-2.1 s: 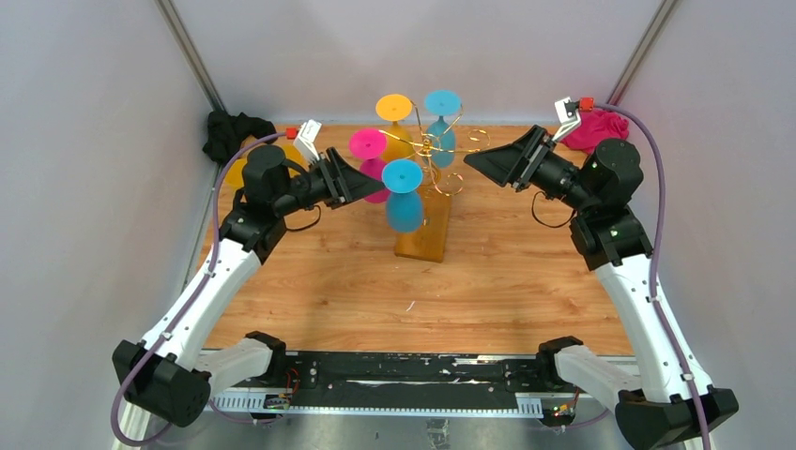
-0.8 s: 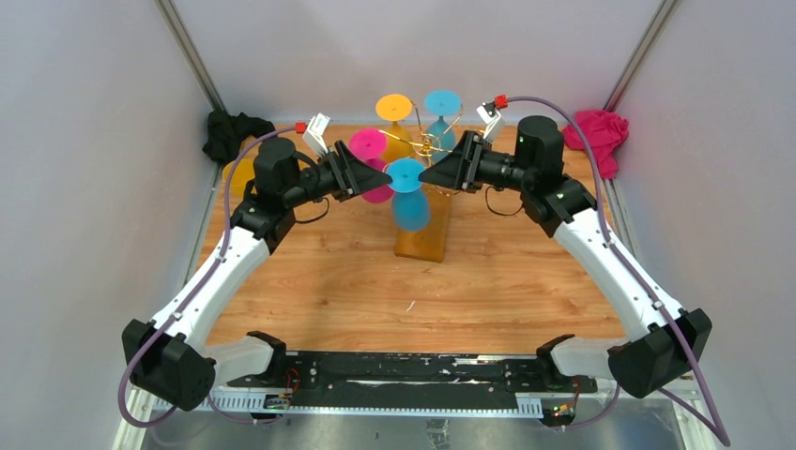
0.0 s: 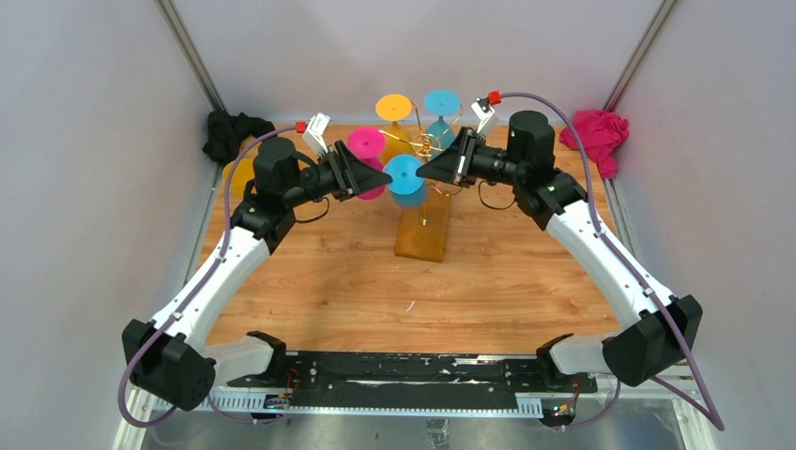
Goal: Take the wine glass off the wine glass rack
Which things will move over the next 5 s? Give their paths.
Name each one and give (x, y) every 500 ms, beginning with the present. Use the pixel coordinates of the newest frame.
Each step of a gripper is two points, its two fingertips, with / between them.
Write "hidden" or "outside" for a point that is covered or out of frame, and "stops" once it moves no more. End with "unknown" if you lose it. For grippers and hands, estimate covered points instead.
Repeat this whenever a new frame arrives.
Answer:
blue wine glass: (405, 183) (407, 186) (403, 193) (398, 194) (398, 193) (394, 195) (391, 191) (393, 185) (410, 176) (417, 195) (408, 205)
robot's left gripper: (384, 181)/(391, 177) (384, 182)/(391, 178) (377, 179)/(384, 177) (373, 184)/(381, 182) (373, 185)/(381, 183) (372, 186)/(381, 184) (369, 186)/(377, 186) (367, 188)/(376, 188) (367, 188)/(376, 188) (367, 189)/(376, 189) (361, 187)/(370, 186)
robot's right gripper: (418, 171)/(418, 171) (416, 169)/(416, 169) (414, 169)/(414, 169) (408, 168)/(408, 168) (408, 169)/(408, 169) (403, 173)/(403, 173) (398, 168)/(398, 168) (400, 161)/(400, 161) (419, 154)/(419, 154) (429, 172)/(429, 172) (419, 191)/(419, 191)

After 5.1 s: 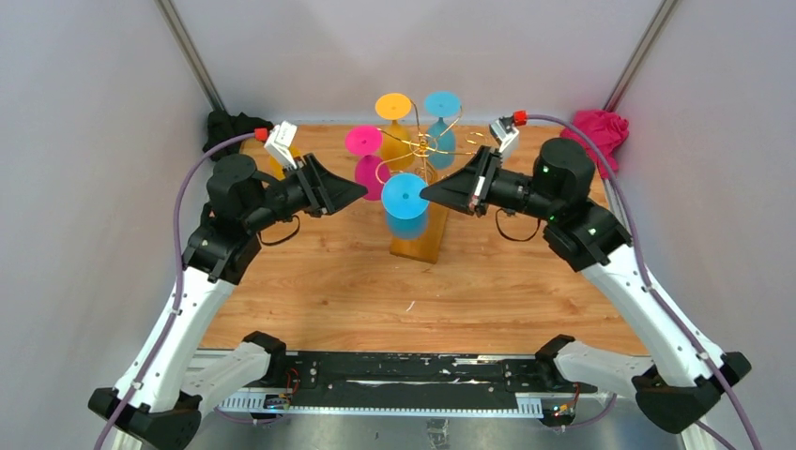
blue wine glass: (405, 206) (404, 179) (398, 154) (394, 158) (397, 162) (389, 183) (349, 202) (297, 181) (267, 192) (273, 233) (283, 222)
robot's left gripper: (357, 188)/(367, 187) (366, 171)/(372, 181) (364, 170)/(365, 191) (367, 176)/(368, 197) (365, 167)/(367, 186) (352, 182)/(351, 192) (329, 207)/(327, 218) (321, 176)/(322, 176) (254, 176)/(255, 176) (289, 212)/(290, 211) (292, 198)/(292, 198)
robot's right gripper: (422, 193)/(422, 193) (448, 171)/(448, 171) (442, 158)/(442, 158) (454, 163)/(454, 163) (443, 168)/(443, 168) (451, 183)/(451, 183) (407, 189)/(407, 189) (420, 195)/(416, 194) (486, 187)/(496, 176) (468, 191)/(494, 181) (476, 184)/(506, 175)

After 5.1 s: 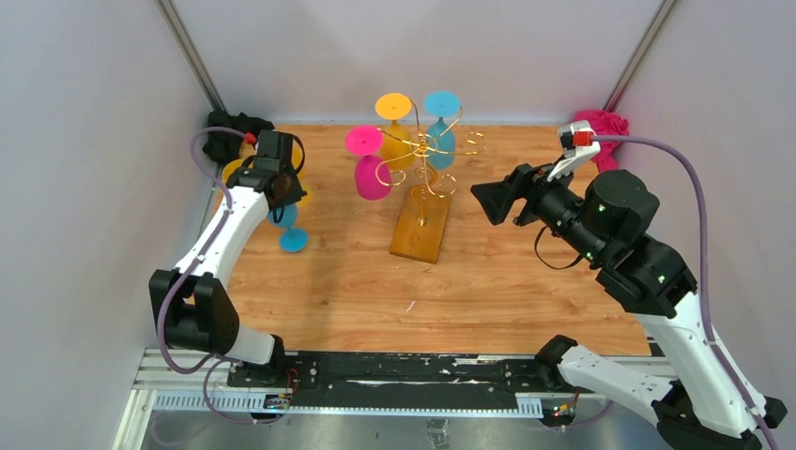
robot's left gripper: (292, 198)/(292, 198) (288, 194)/(289, 194) (288, 199)/(297, 195) (265, 175)/(281, 167) (326, 151)/(335, 142) (339, 142)/(345, 132) (347, 142)/(351, 136) (352, 138)/(354, 135) (352, 137)/(352, 136) (353, 132)/(353, 132) (353, 130)/(353, 129)
robot's right gripper: (474, 185)/(505, 176) (470, 185)/(500, 176) (465, 188)/(494, 178) (460, 191)/(489, 181) (459, 190)/(487, 181) (460, 190)/(488, 181) stops

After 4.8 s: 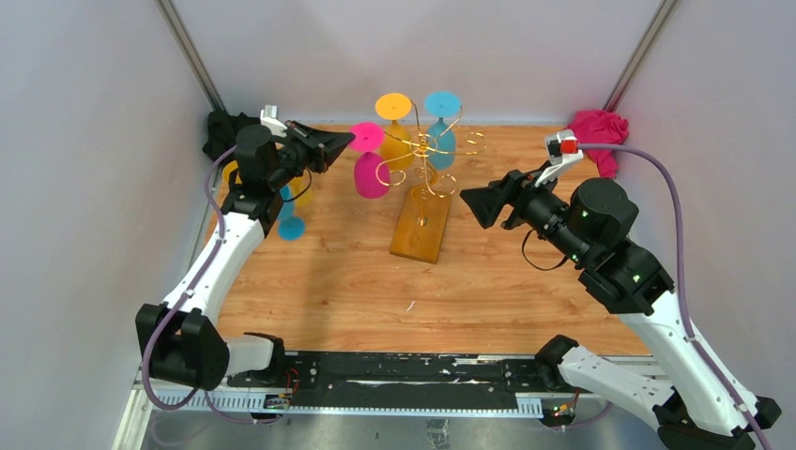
pink wine glass: (369, 160) (378, 153) (387, 165) (385, 148) (384, 130) (398, 114) (418, 118) (427, 120) (438, 119) (451, 124) (560, 95)
robot's left gripper: (352, 136)/(352, 135) (360, 126)/(360, 126) (371, 139)/(371, 138) (325, 148)/(325, 147) (339, 119)/(339, 118) (343, 102)/(342, 103) (351, 115)/(349, 115) (361, 114)/(360, 115) (373, 112)/(372, 112) (381, 112)/(368, 117) (375, 79)/(374, 80)
robot's right gripper: (464, 189)/(490, 182) (465, 188)/(491, 181) (465, 189)/(492, 182) (465, 191)/(490, 184) (464, 181)/(491, 176) (497, 130)/(511, 121) (507, 106)/(494, 92) (505, 129)/(482, 107) (457, 128)/(439, 117) (460, 133)/(460, 133) (556, 129)/(556, 128)

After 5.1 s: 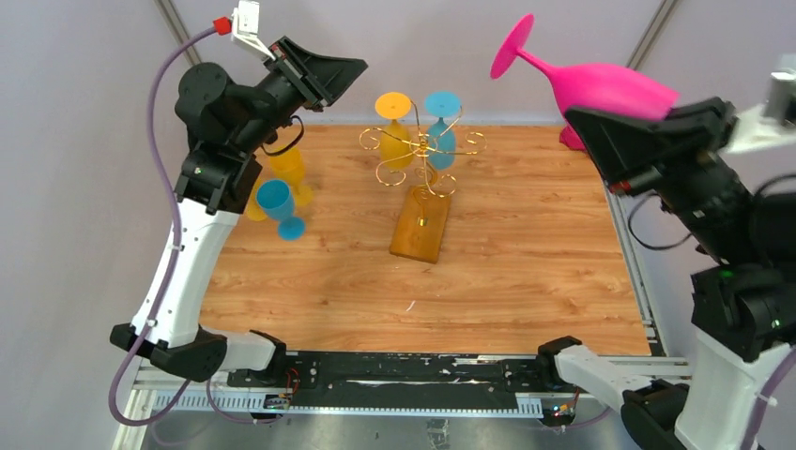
pink wine glass: (593, 86) (575, 140) (561, 156) (554, 165) stops
robot's left gripper: (359, 61)/(364, 60) (304, 122)/(312, 120) (305, 147)/(316, 145) (317, 144)/(329, 142) (324, 147)/(337, 145) (326, 148)/(340, 147) (337, 130)/(354, 125) (363, 107)/(372, 98) (371, 103)/(378, 95) (381, 106)/(387, 98) (386, 106)/(388, 103)
robot's right gripper: (565, 97)/(565, 97) (566, 128)/(566, 128) (547, 160)/(547, 160) (542, 165)/(542, 165) (541, 170)/(542, 170) (537, 162)/(549, 164) (558, 132)/(574, 135) (554, 137)/(570, 140) stops

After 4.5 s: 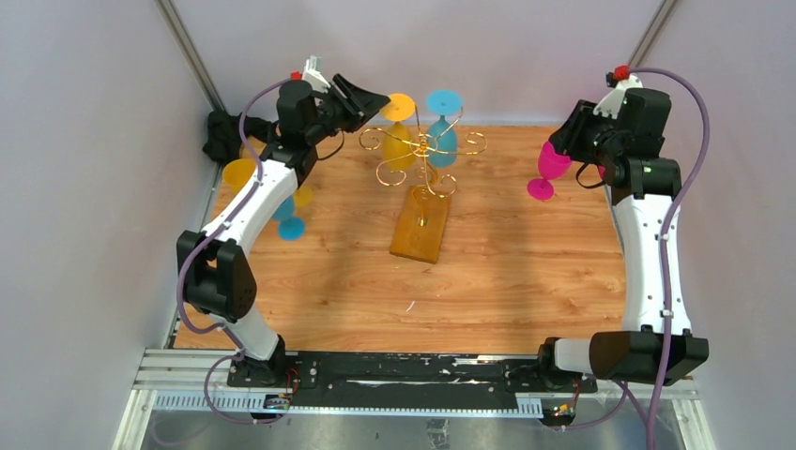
yellow wine glass: (399, 132) (395, 128) (396, 123) (401, 118) (406, 113) (409, 121) (396, 127) (375, 125) (365, 80) (366, 23) (390, 44)
robot's left gripper: (382, 106)/(388, 98) (386, 106)/(388, 104) (386, 105)/(386, 105) (385, 98)/(385, 97) (391, 88)/(392, 87) (395, 101)/(395, 100) (384, 105)/(384, 105) (357, 106)/(357, 105) (348, 66)/(348, 65) (326, 21)/(325, 21) (362, 58)/(361, 58)
robot's right gripper: (552, 137)/(565, 140) (554, 137)/(566, 139) (555, 136)/(567, 138) (554, 135)/(566, 137) (553, 134)/(565, 137) (552, 134)/(564, 136) (548, 134)/(561, 136) (545, 136)/(556, 138) (543, 139)/(555, 141) (524, 134)/(533, 136) (521, 103)/(519, 93)

